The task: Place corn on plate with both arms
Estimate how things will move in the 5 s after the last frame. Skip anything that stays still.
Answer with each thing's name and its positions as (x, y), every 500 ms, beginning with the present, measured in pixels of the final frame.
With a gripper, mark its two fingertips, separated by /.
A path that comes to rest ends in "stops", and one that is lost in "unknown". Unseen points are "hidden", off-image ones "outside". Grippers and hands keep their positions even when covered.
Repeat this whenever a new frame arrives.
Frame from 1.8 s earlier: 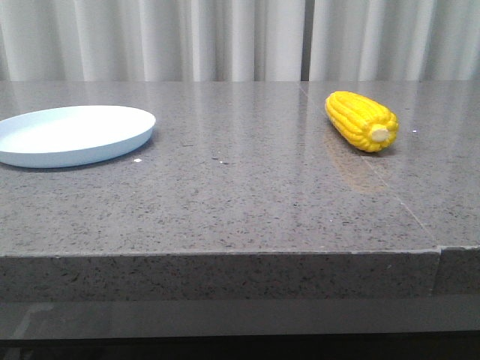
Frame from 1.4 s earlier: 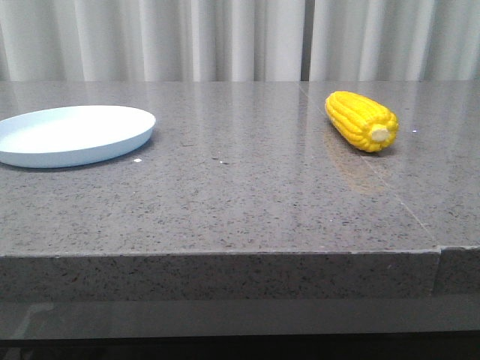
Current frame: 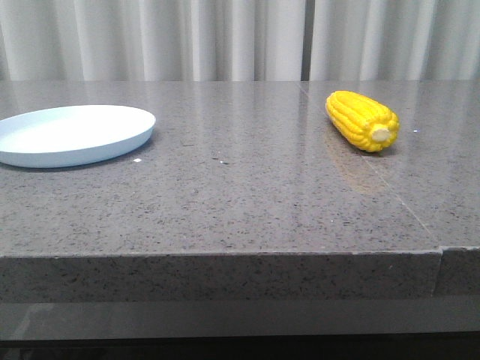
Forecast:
light blue plate: (73, 136) (73, 136) (73, 136) (73, 136) (73, 136) (74, 136) (77, 137) (83, 129) (152, 68) (208, 131) (215, 139)
robot's left gripper: outside outside outside outside outside outside/(6, 122) outside (7, 112)/(9, 112) (92, 46)/(93, 46) (140, 106)/(149, 104) (74, 31)/(86, 30)

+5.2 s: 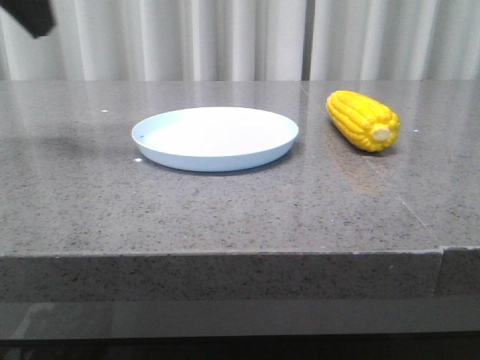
yellow corn cob: (361, 121) (361, 121) (361, 121) (361, 121) (361, 121) (361, 121) (360, 121) (321, 118) (259, 112) (236, 122) (240, 123)
robot's left gripper: (36, 18)/(39, 18) outside outside outside outside outside stops
robot's right gripper: outside outside outside outside outside (375, 55)/(425, 66) (332, 113)/(374, 123) (328, 82)/(358, 93) (223, 79)/(256, 96) (206, 100)/(249, 122) (244, 0)/(283, 24)

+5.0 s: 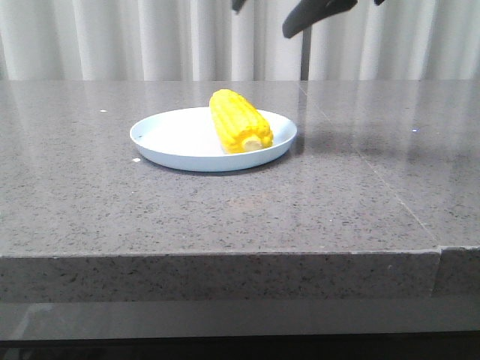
robot's right gripper: (240, 1)/(282, 27) outside outside outside outside outside outside outside outside outside outside

